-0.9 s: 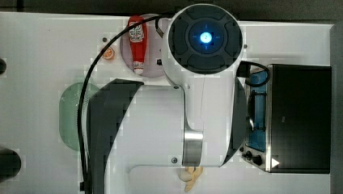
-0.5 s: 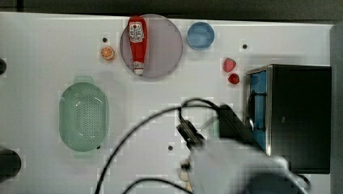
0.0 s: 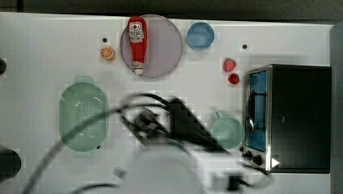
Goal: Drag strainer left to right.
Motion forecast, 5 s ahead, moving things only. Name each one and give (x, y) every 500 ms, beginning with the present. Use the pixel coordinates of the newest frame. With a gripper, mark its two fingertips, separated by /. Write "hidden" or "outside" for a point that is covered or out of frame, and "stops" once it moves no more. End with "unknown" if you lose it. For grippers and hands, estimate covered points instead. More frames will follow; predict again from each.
green oval strainer: (84, 116) (84, 116) (84, 116) (84, 116) (84, 116) (87, 116) (93, 115) (105, 116) (119, 117) (138, 115) (161, 114)
gripper: (183, 155)/(153, 122) (90, 135)/(68, 114) (64, 136)/(54, 111) (79, 125)/(76, 101) (93, 132)/(92, 111) (102, 123)/(101, 102) (105, 121)/(105, 99) (120, 125)/(121, 103) (133, 127)/(135, 106) (153, 124)/(154, 103) (175, 122)/(177, 100)

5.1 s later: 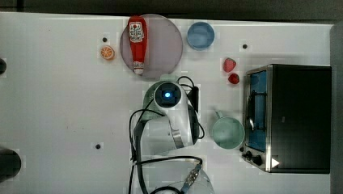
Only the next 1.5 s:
green oval strainer: (166, 114) (177, 116) (186, 117) (186, 117)
gripper: (180, 122)/(181, 100) (189, 126)/(188, 105) (198, 125)/(197, 104) (182, 128)/(173, 103)

